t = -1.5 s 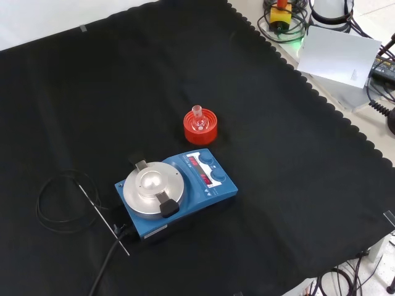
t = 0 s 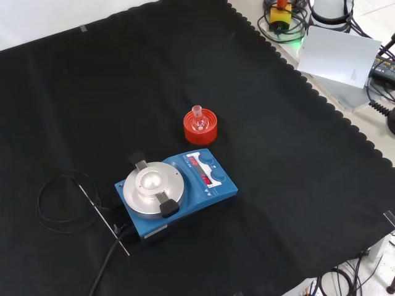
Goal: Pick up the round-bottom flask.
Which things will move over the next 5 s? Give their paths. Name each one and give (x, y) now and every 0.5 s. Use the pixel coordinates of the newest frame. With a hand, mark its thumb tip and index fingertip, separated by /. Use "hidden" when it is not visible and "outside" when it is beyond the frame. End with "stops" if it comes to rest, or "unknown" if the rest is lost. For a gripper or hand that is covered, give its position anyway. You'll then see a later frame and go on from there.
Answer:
white robot hand: outside outside (205, 44)/(167, 36) (205, 73)/(170, 69) (208, 92)/(175, 92) (209, 98)/(177, 98) (210, 103)/(180, 104) (210, 107)/(181, 109) (209, 110)/(182, 112) (208, 114)/(185, 114) (206, 115)/(186, 115)

